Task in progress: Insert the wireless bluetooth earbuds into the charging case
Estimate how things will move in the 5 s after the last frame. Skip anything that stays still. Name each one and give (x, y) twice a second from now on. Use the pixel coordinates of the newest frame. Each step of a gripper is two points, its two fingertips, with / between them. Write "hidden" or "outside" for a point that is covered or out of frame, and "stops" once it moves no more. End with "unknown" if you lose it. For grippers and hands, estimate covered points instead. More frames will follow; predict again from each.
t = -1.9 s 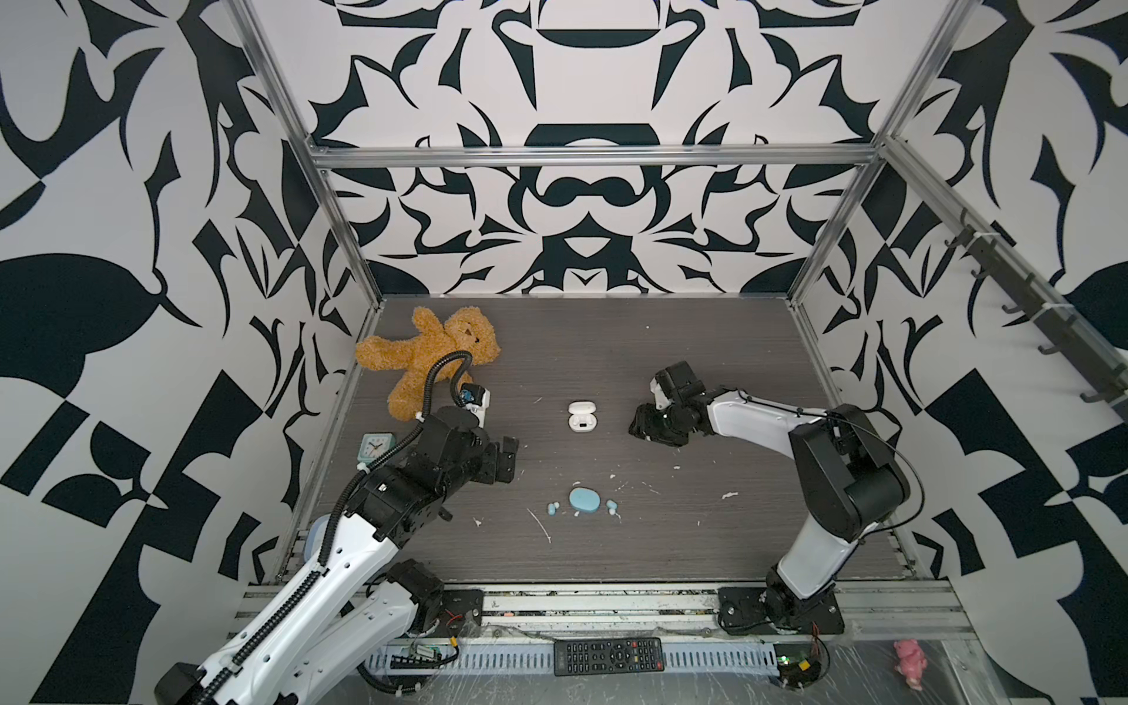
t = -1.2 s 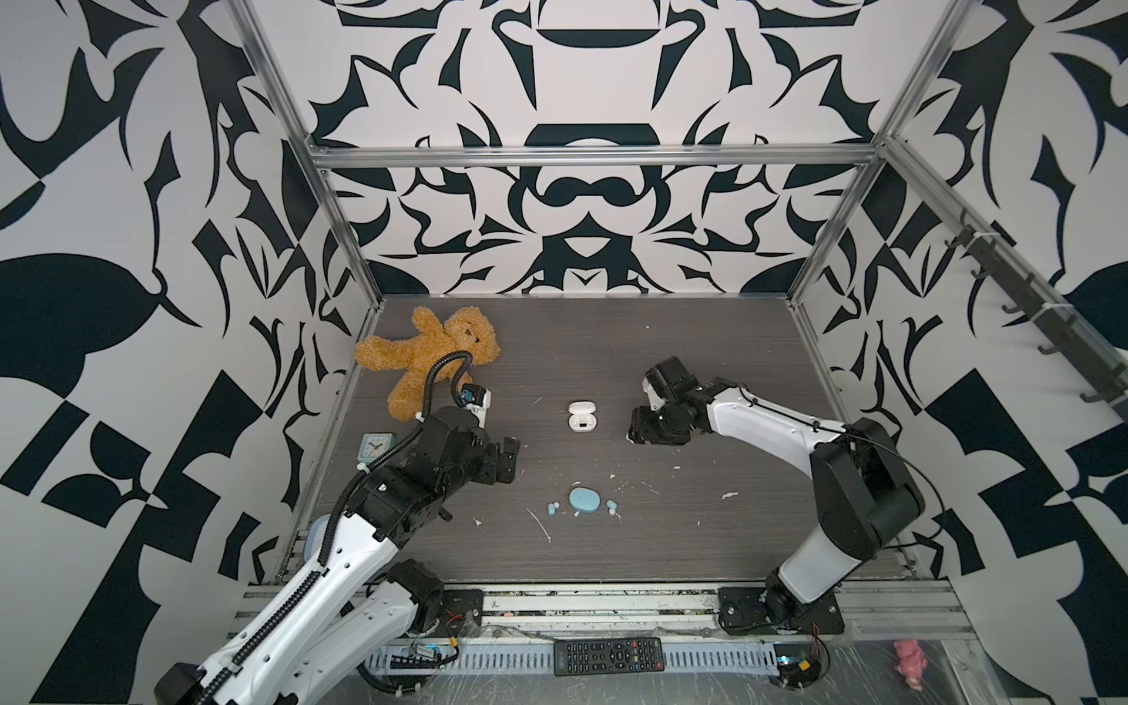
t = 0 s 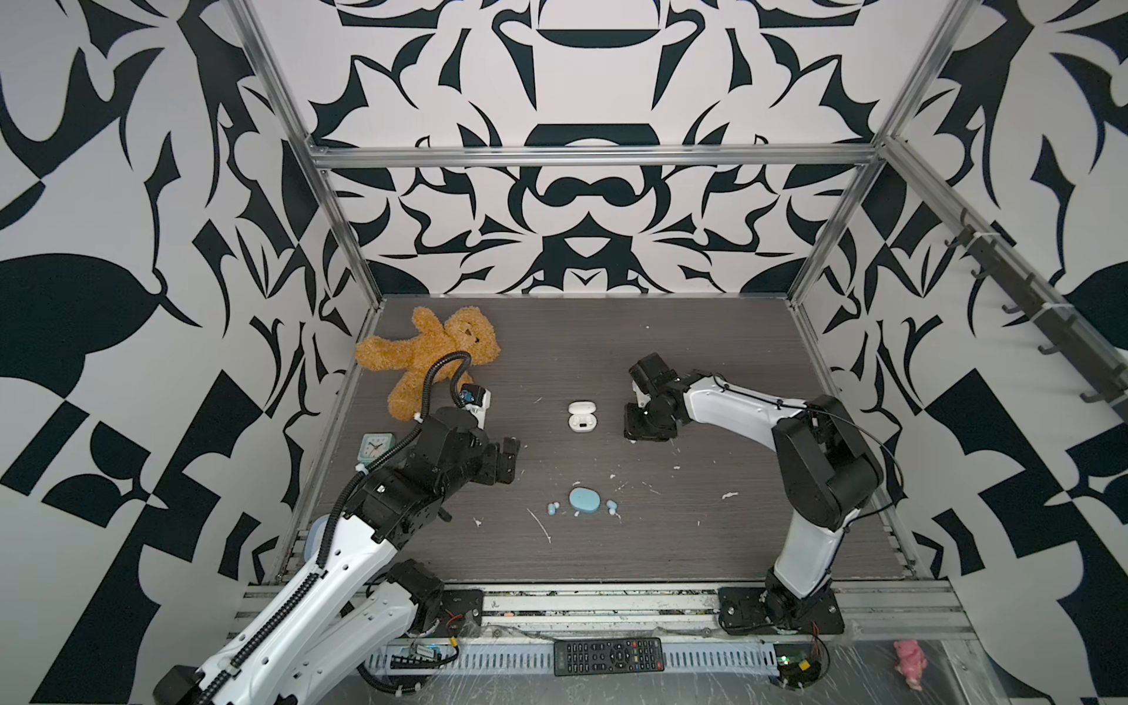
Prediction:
robot's right gripper: (625, 435)/(641, 436) (626, 433)/(637, 433) (625, 435)/(635, 434) (627, 438)/(636, 437) (629, 438)/(636, 436) (623, 440)/(629, 439) (605, 431)/(611, 430) (591, 422)/(597, 421) (586, 419)/(591, 418) stops

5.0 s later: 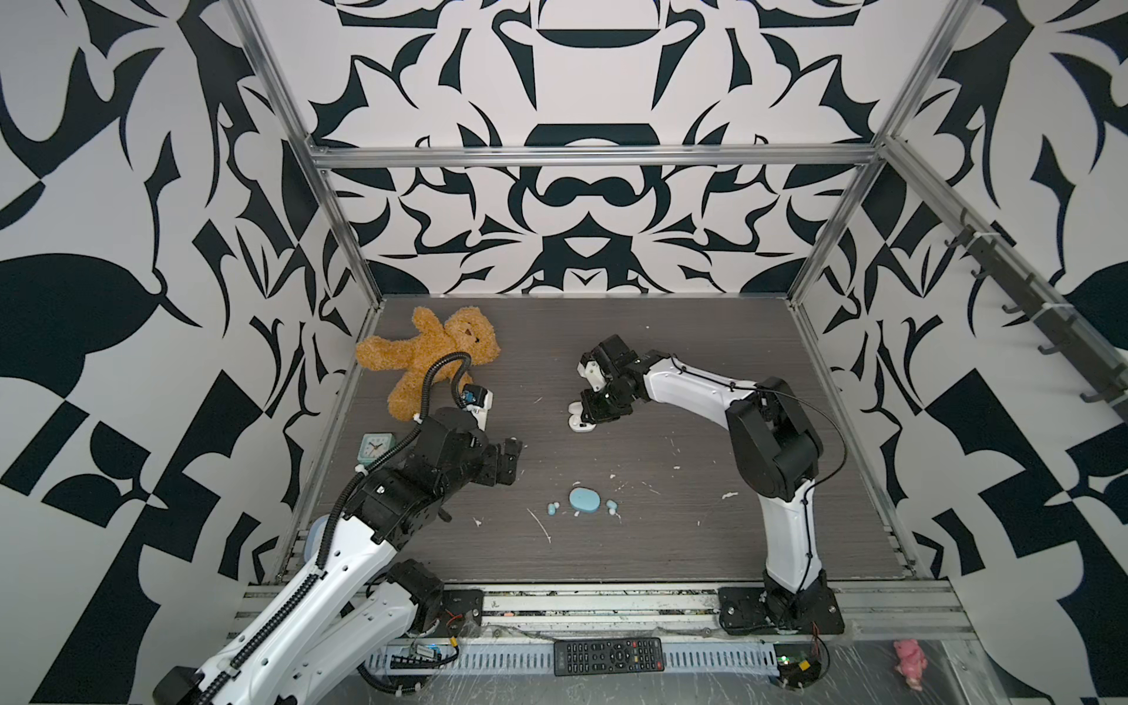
robot's left gripper: (471, 435)/(520, 445) (472, 434)/(521, 444) (472, 434)/(521, 445) (473, 434)/(521, 445) (473, 434)/(521, 445) (473, 434)/(521, 445) (473, 434)/(521, 445) (473, 434)/(521, 445) (473, 434)/(521, 445) (452, 427)/(504, 434) (437, 424)/(491, 428)
robot's right gripper: (582, 420)/(587, 419) (582, 420)/(588, 419) (581, 420)/(589, 419) (580, 419)/(591, 417) (580, 417)/(593, 414) (580, 418)/(594, 415) (581, 421)/(595, 419) (580, 422)/(594, 420) (581, 418)/(598, 416) (551, 434)/(573, 433) (516, 435)/(536, 436)

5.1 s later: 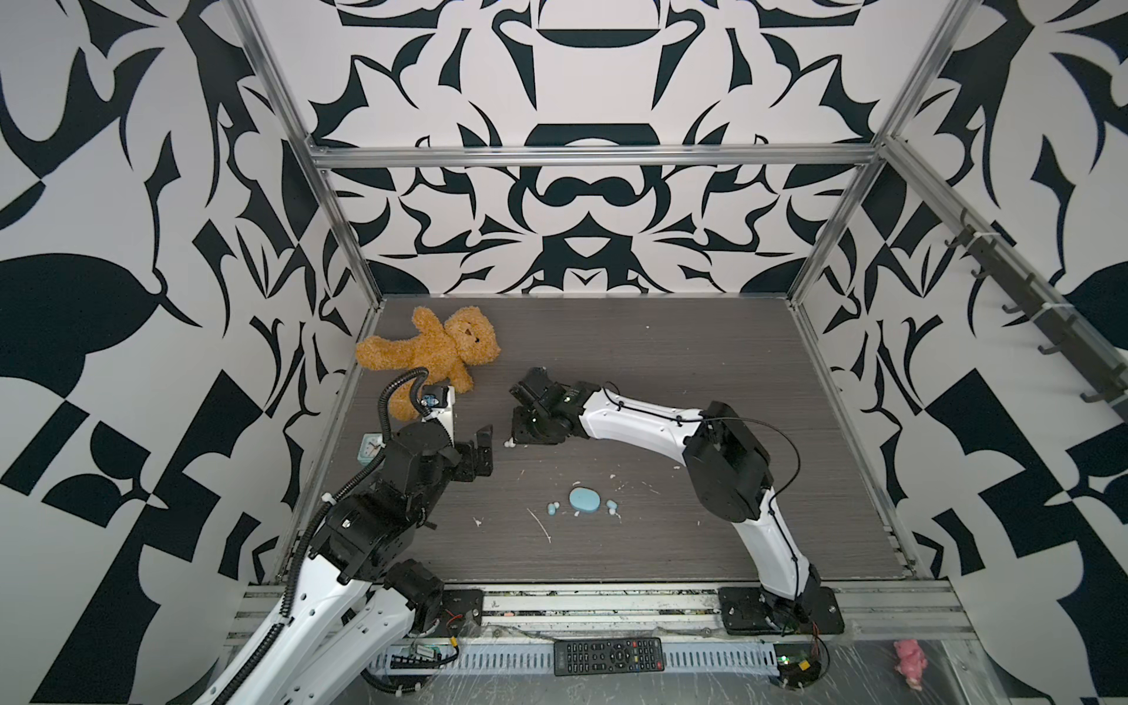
robot's left gripper: (437, 424)/(491, 428) (437, 424)/(491, 428) (438, 424)/(492, 429) (439, 424)/(493, 429) (441, 425)/(494, 430) (442, 425)/(495, 431) (459, 432)/(509, 441) (476, 438)/(523, 449) stops
robot's right gripper: (512, 433)/(531, 434) (506, 436)/(522, 437) (504, 442)/(516, 442) (504, 443)/(513, 443) (503, 440)/(510, 439) (520, 426)/(528, 426) (566, 420)/(573, 421) (575, 417)/(580, 417) stops

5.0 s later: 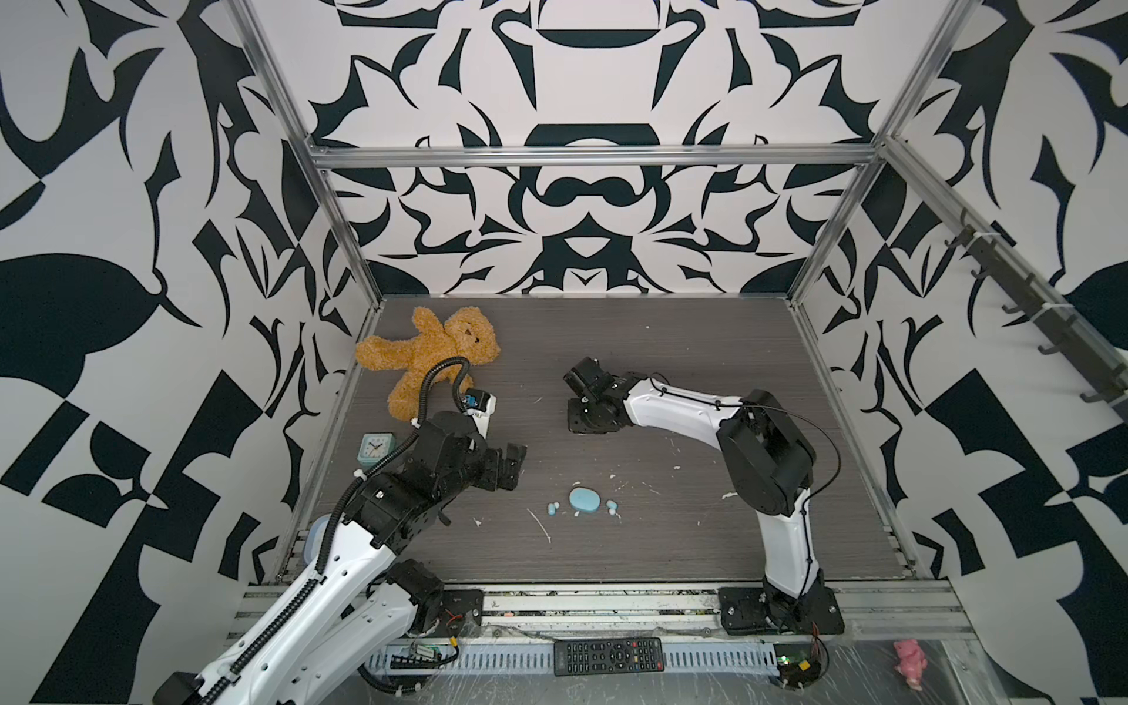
robot's left gripper: (477, 439)/(525, 450) (477, 439)/(524, 450) (477, 439)/(525, 450) (479, 439)/(526, 452) (480, 439)/(526, 452) (481, 440)/(527, 453) (481, 440)/(527, 453) (471, 440)/(519, 446) (471, 485)/(516, 471) (464, 496)/(509, 478) (463, 496)/(508, 478)
robot's right gripper: (577, 423)/(585, 423) (575, 423)/(586, 423) (561, 411)/(588, 413) (574, 380)/(608, 386) (556, 388)/(586, 396) (555, 402)/(584, 409) (579, 404)/(615, 405) (592, 469)/(640, 470) (578, 482)/(627, 492) (562, 486)/(605, 497) (562, 495)/(601, 502)

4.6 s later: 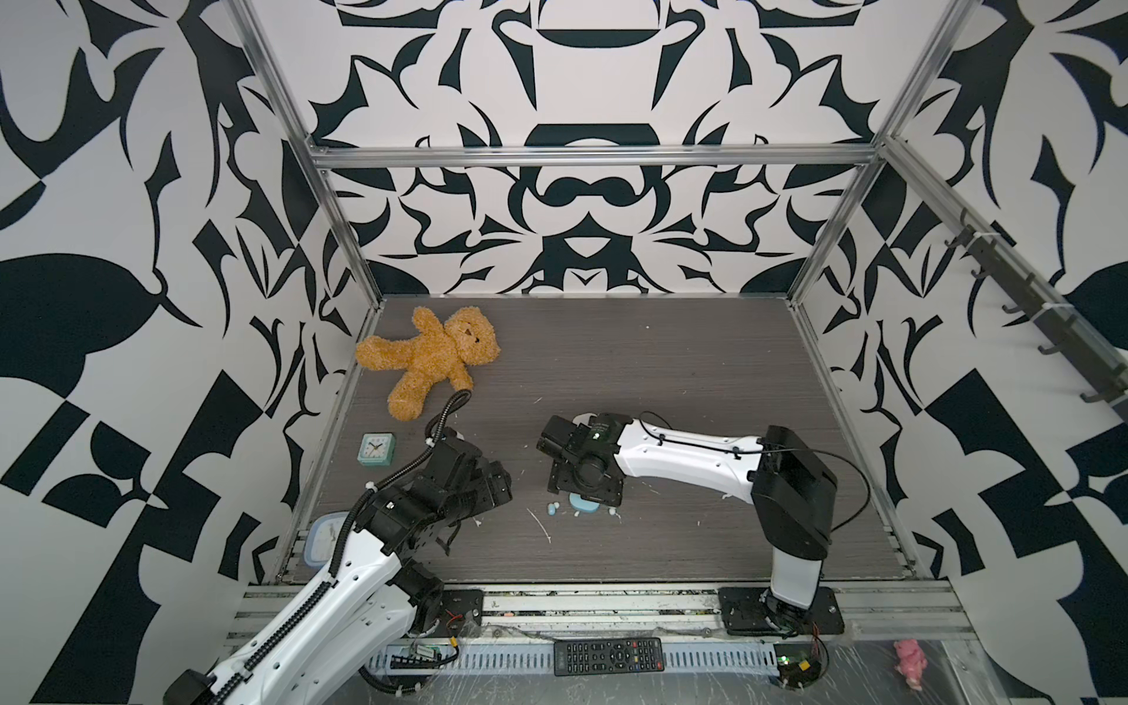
light blue charging case: (583, 499) (583, 499) (583, 499) (583, 499) (583, 499) (583, 499) (583, 499) (592, 478) (602, 441) (592, 453) (584, 463)
robot's left gripper: (464, 496)/(509, 479) (463, 496)/(508, 478) (464, 495)/(509, 477) (465, 493)/(510, 476) (465, 493)/(510, 477) (465, 493)/(510, 477) (466, 494)/(511, 477) (476, 482)/(519, 470) (522, 439)/(556, 474) (556, 443)/(577, 500) (560, 441)/(579, 495)
robot's right gripper: (560, 487)/(602, 497) (563, 496)/(601, 502) (565, 498)/(600, 503) (566, 498)/(598, 503) (565, 498)/(599, 504) (566, 499)/(597, 504) (569, 499)/(597, 504) (569, 487)/(597, 490) (595, 433)/(621, 436) (578, 457)/(599, 452) (561, 477)/(581, 469)

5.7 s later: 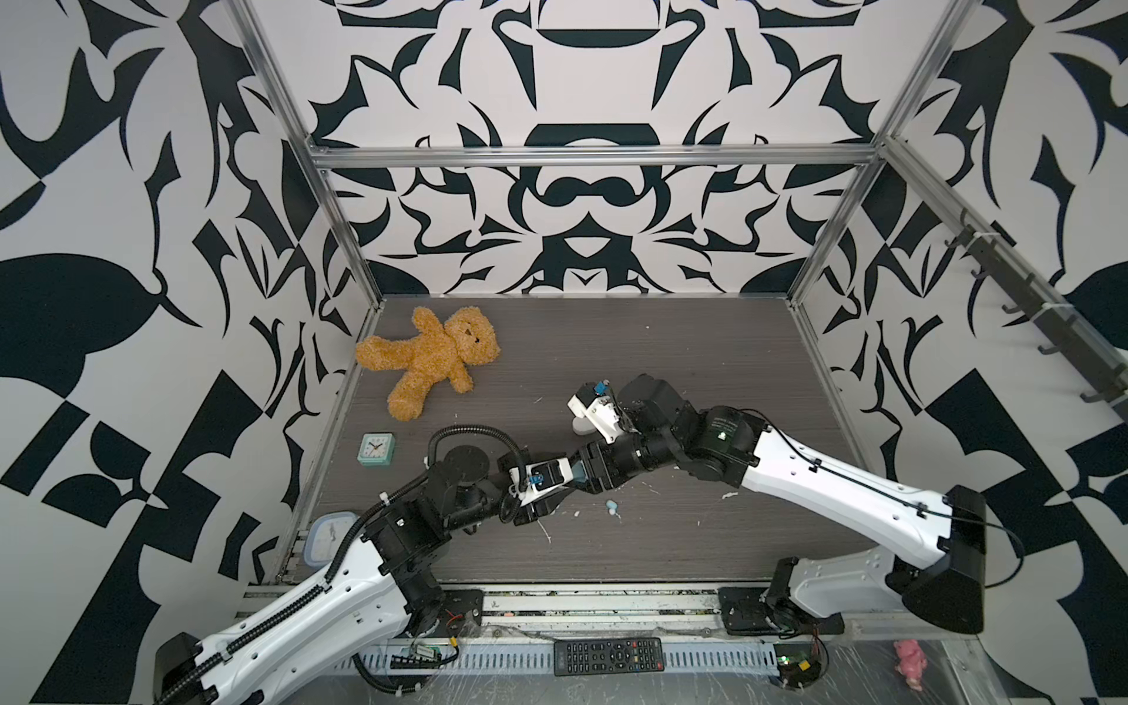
light blue charging case: (576, 471) (575, 471) (575, 472) (574, 474) (573, 476) (563, 493) (566, 508) stops
robot's left gripper: (565, 454)/(575, 487) (566, 457)/(575, 486) (566, 460)/(574, 485) (565, 461)/(573, 486) (567, 468)/(574, 494) (569, 479)/(576, 505) (573, 505)/(577, 531) (571, 510)/(574, 535) stops
robot's right gripper: (557, 480)/(577, 471) (554, 480)/(574, 471) (553, 480)/(573, 471) (552, 481)/(573, 471) (555, 476)/(588, 458) (593, 507)/(612, 465) (577, 528)/(594, 476) (576, 522)/(596, 470) (578, 520)/(599, 468) stops

